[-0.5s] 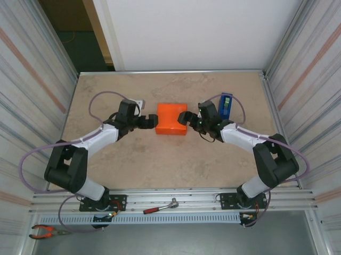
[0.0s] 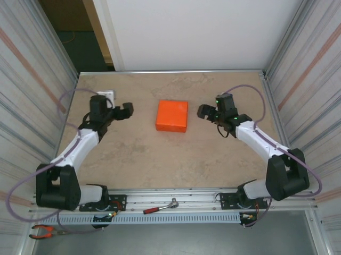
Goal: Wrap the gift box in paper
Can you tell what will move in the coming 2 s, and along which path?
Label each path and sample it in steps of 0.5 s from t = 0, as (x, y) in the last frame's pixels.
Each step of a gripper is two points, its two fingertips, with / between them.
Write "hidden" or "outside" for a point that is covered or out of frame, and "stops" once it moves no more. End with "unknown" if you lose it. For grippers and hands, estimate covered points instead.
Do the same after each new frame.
robot's left gripper: (112, 107)/(130, 105) (99, 122)/(118, 121) (106, 120)/(124, 122) stops
robot's right gripper: (202, 111)/(218, 116) (232, 119)/(250, 124) (231, 120)/(248, 123) (229, 118)/(247, 121) (230, 118)/(247, 120)

